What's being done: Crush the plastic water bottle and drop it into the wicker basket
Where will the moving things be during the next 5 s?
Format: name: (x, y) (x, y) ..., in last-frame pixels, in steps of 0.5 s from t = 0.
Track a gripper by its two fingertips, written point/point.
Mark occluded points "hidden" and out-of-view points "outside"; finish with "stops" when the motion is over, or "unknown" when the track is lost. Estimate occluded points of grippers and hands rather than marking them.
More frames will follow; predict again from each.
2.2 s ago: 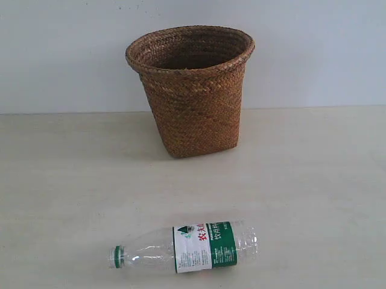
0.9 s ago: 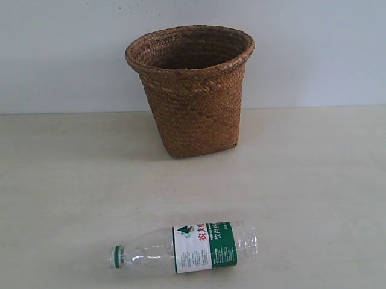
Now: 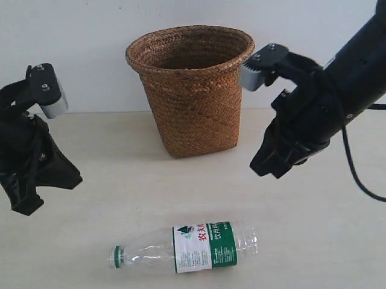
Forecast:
clear plastic water bottle: (187, 248) (187, 248) (187, 248) (187, 248) (191, 245) (192, 246) (193, 249) (192, 251) (192, 253) (195, 254) (197, 247)
robot's left gripper: (78, 181)/(78, 184) (105, 218)/(105, 230) (120, 226)/(110, 268) (125, 234)/(120, 273) (128, 242)/(127, 261) (128, 244)/(127, 263) (129, 247)/(128, 266) (129, 247)/(128, 266) (129, 247)/(128, 266) (131, 251)/(130, 270) (132, 252)/(131, 271)
robot's right gripper: (254, 171)/(254, 171) (229, 208)/(229, 208) (229, 210)/(229, 210) (228, 208)/(228, 207) (224, 205)/(224, 205) (184, 231)/(184, 231) (167, 237)/(167, 237) (173, 252)/(173, 252) (175, 259)/(175, 259) (183, 263)/(183, 263) (191, 210)/(191, 210)

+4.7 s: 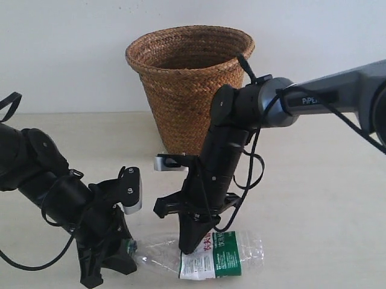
clear plastic water bottle: (197, 254) (197, 243) (196, 232) (210, 189) (192, 4) hidden hidden hidden hidden hidden hidden
robot's left gripper: (132, 252)/(131, 271) (132, 252)/(131, 271) (131, 230)/(131, 250) (142, 188)/(142, 207) (143, 14)/(154, 32) outside/(163, 31) (113, 91)/(113, 93) (50, 101)/(52, 102) outside outside outside
robot's right gripper: (184, 253)/(184, 253) (205, 190)/(205, 190) (301, 190)/(301, 190) (323, 195)/(323, 195) (319, 189)/(319, 189) (318, 188)/(318, 188) (324, 189)/(324, 189) (369, 162)/(370, 162) outside outside outside

